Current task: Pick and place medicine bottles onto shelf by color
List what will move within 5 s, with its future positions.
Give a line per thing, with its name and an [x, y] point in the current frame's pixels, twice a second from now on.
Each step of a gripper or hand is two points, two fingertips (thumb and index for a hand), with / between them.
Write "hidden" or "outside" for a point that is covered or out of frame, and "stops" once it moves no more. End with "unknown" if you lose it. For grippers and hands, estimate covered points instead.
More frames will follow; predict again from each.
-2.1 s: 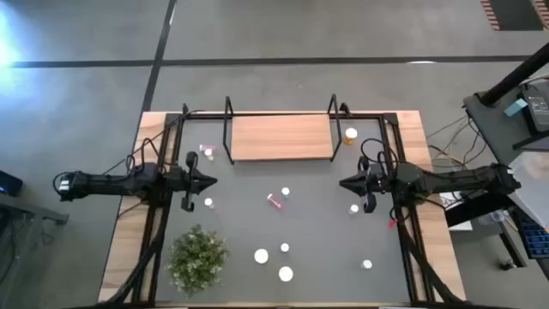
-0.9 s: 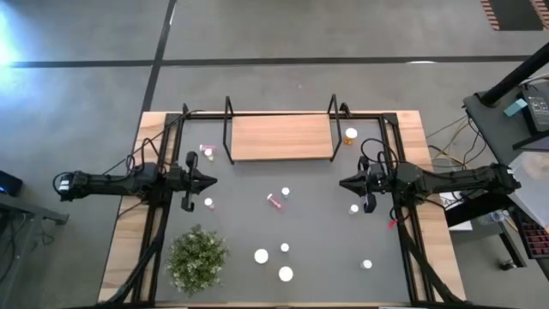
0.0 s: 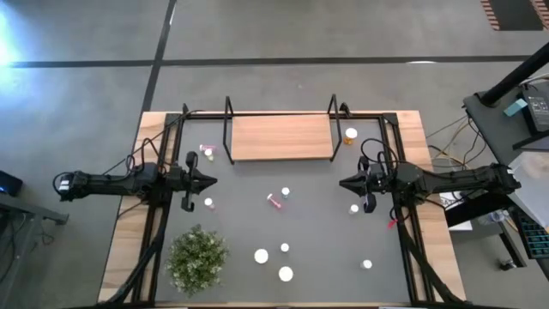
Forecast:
robot's right gripper: [335, 186]/[335, 186] [335, 186]/[335, 186] [336, 184]/[336, 184] [342, 162]/[342, 162] [352, 145]/[352, 145] [361, 128]/[361, 128] [357, 114]/[357, 114] [361, 101]/[361, 101] [370, 99]/[370, 99] [377, 108]/[377, 108] [366, 127]/[366, 127]

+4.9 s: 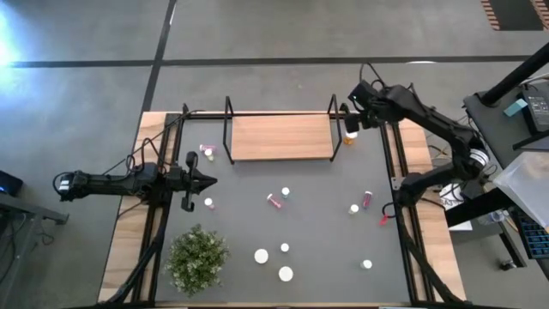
robot's right gripper: [367, 123]/[367, 123] [366, 128]/[366, 128] [373, 118]/[373, 118] [372, 117]/[372, 117] [364, 118]/[364, 118] [358, 131]/[362, 128] [352, 131]/[356, 125] [351, 134]/[356, 128] [347, 139]/[352, 133] [344, 136]/[349, 129] [344, 132]/[350, 126]

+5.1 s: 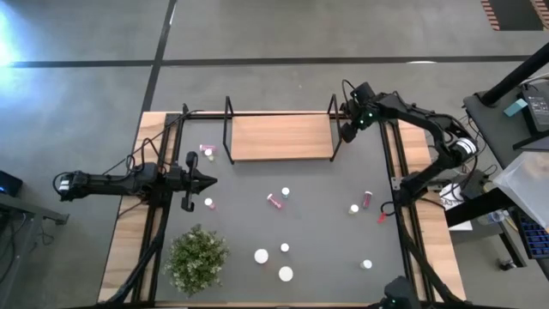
orange pill bottle with white cap: hidden hidden [341, 136] [343, 136] [344, 135] [344, 135] [344, 136] [350, 130] [357, 124] [357, 110] [342, 103]
gloved human hand: outside outside outside outside [380, 293]/[374, 273] [377, 288]/[377, 270] [365, 285]/[365, 268] [374, 294]/[377, 277] [382, 302]/[389, 286] outside outside
robot's right gripper: [343, 132]/[349, 126] [342, 131]/[348, 125] [342, 130]/[349, 125] [342, 127]/[351, 127] [344, 124]/[352, 129] [346, 128]/[352, 135] [341, 132]/[349, 138] [347, 128]/[353, 132] [354, 124]/[360, 128] [357, 100]/[363, 101] [338, 100]/[345, 99]

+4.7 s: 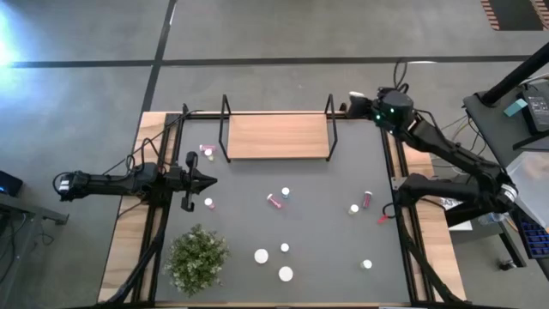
orange pill bottle with white cap: [355, 101] [334, 104] [303, 110] [284, 118] [278, 123] [279, 127] [282, 128] [281, 130] [280, 132] stops
robot's right gripper: [349, 97]/[355, 98] [329, 101]/[336, 100] [296, 108]/[305, 106] [278, 116]/[286, 115] [274, 121]/[282, 120] [276, 126]/[284, 126] [278, 127]/[286, 126] [278, 127]/[286, 125] [277, 129]/[285, 127] [275, 130]/[286, 128] [272, 131]/[287, 128]

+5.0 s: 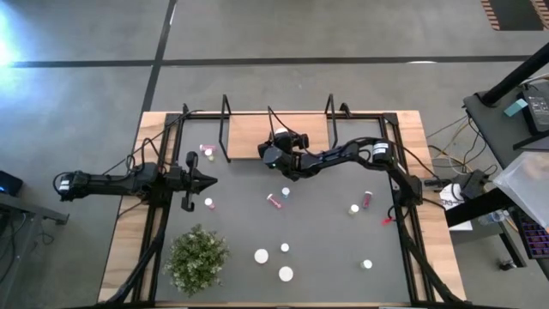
robot's right gripper: [272, 131]/[287, 128] [274, 129]/[289, 124] [279, 136]/[292, 128] [283, 136]/[293, 124] [280, 140]/[288, 128] [277, 138]/[284, 126] [278, 138]/[286, 126] [279, 140]/[286, 129] [280, 137]/[284, 129] [292, 127]/[297, 120] [301, 123]/[305, 115]

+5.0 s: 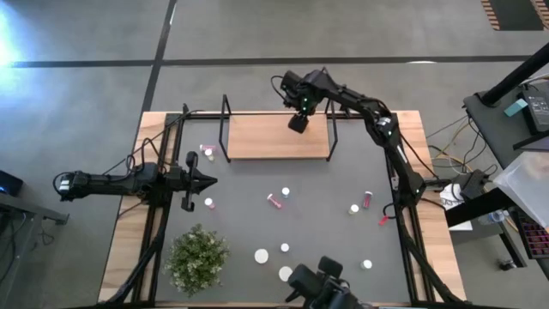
gloved human hand: outside [335, 297]/[348, 284] [338, 293]/[350, 279] [339, 291]/[352, 276] [340, 293]/[353, 277] [344, 295]/[358, 281] [354, 298]/[367, 287] [362, 300]/[375, 291] outside outside outside
robot's right gripper: [301, 123]/[305, 115] [303, 124]/[305, 115] [307, 122]/[308, 114] [309, 122]/[310, 114] [309, 122]/[311, 114] [308, 123]/[312, 113] [308, 117]/[313, 104] [312, 104]/[320, 91] [338, 131]/[350, 120] [345, 178]/[361, 175] [347, 203]/[364, 204]

